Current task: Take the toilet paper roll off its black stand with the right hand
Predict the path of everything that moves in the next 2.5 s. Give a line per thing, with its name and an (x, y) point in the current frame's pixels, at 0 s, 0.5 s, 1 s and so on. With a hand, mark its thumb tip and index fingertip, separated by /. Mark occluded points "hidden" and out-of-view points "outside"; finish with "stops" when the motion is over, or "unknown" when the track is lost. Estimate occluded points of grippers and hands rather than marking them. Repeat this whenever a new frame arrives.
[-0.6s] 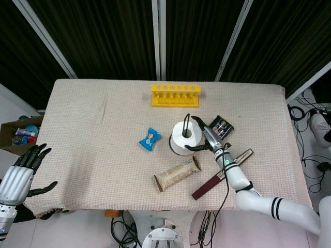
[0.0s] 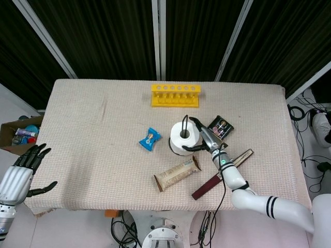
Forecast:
white toilet paper roll: (185, 137) (185, 136) (183, 124) (206, 106) (247, 103) (258, 112)
black wire stand: (183, 137) (184, 137) (177, 135) (174, 134) stops
right robot hand: (183, 147)/(189, 118) (183, 145)/(189, 120) (184, 135)/(192, 106) (209, 122)/(223, 87) (245, 115)/(264, 88) (255, 119)/(273, 100)

